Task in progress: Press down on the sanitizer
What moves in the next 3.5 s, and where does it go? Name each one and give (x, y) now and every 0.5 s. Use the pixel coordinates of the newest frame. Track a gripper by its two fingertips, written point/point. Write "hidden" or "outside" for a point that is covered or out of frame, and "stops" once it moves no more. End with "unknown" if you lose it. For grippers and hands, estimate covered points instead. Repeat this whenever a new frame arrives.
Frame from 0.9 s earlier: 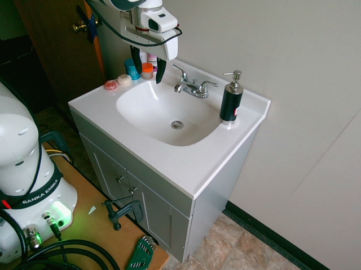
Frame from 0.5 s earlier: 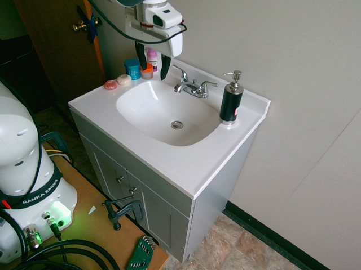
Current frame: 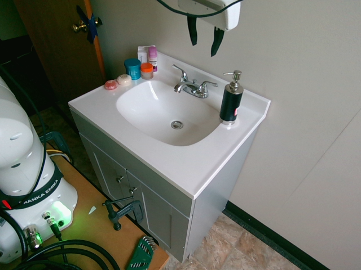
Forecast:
gripper: (211, 54)/(194, 44) (233, 56)/(219, 47) (239, 60)/(234, 56) (238, 70)/(237, 69) (238, 73)/(238, 73) (238, 74)/(238, 74) (233, 62)/(233, 62) (204, 73)/(200, 71)

